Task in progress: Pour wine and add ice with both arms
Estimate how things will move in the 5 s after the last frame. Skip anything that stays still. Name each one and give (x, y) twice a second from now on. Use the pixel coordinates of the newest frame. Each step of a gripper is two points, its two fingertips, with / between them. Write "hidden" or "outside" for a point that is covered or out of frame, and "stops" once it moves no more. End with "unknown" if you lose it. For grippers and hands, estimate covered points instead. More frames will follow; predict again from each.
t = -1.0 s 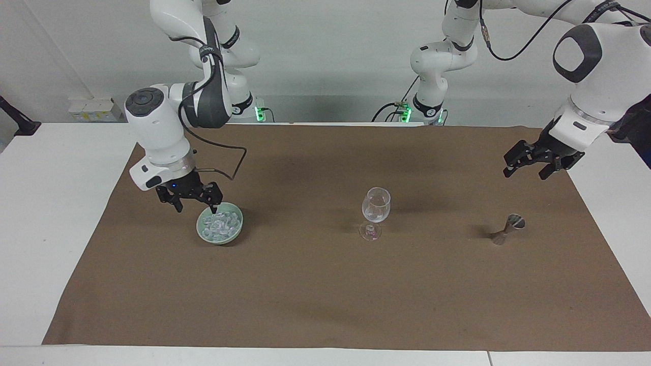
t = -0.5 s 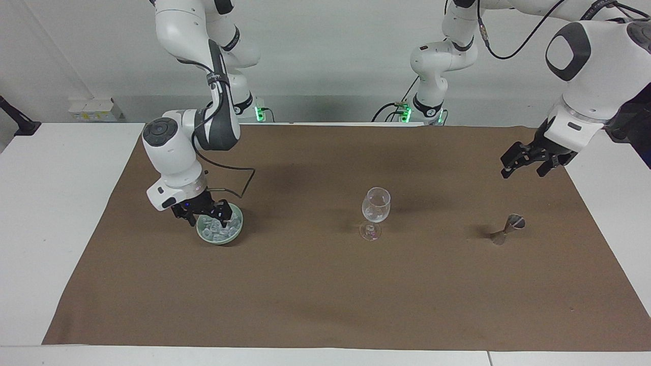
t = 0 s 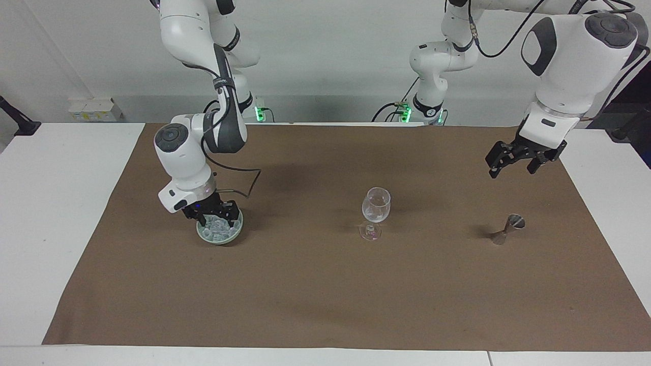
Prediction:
clear ice cube: (219, 223) (219, 223) (219, 223) (219, 223) (218, 223) (222, 213) (240, 199) (284, 187) (331, 180) (364, 184) (374, 189)
robot's right gripper: (205, 224)/(231, 225) (211, 224)/(231, 224) (212, 224)/(229, 224) (211, 223)/(229, 223) (217, 223)/(223, 223) (218, 216)/(225, 217) (237, 196)/(244, 197) (286, 184)/(293, 185) (329, 177)/(336, 178) (365, 183)/(372, 184) (374, 188)/(381, 189)

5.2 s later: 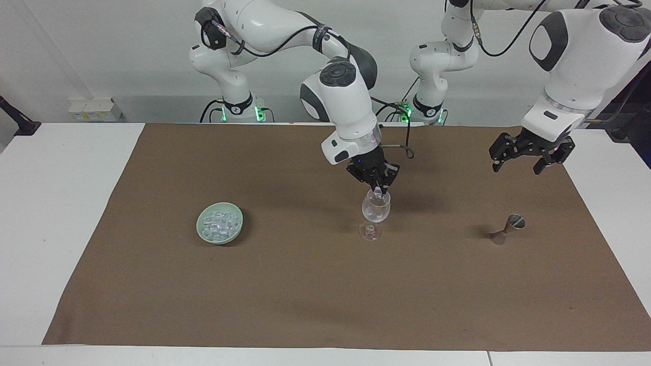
clear ice cube: (377, 192) (378, 193) (378, 193) (378, 199) (377, 211) stops
robot's right gripper: (376, 191)/(383, 192) (377, 193)/(385, 194) (377, 193)/(385, 194) (377, 193)/(385, 194) (376, 192)/(386, 194) (375, 192)/(388, 193) (336, 174)/(365, 177) (266, 154)/(299, 158) (222, 142)/(258, 145) (176, 143)/(213, 145) (167, 143)/(202, 145)

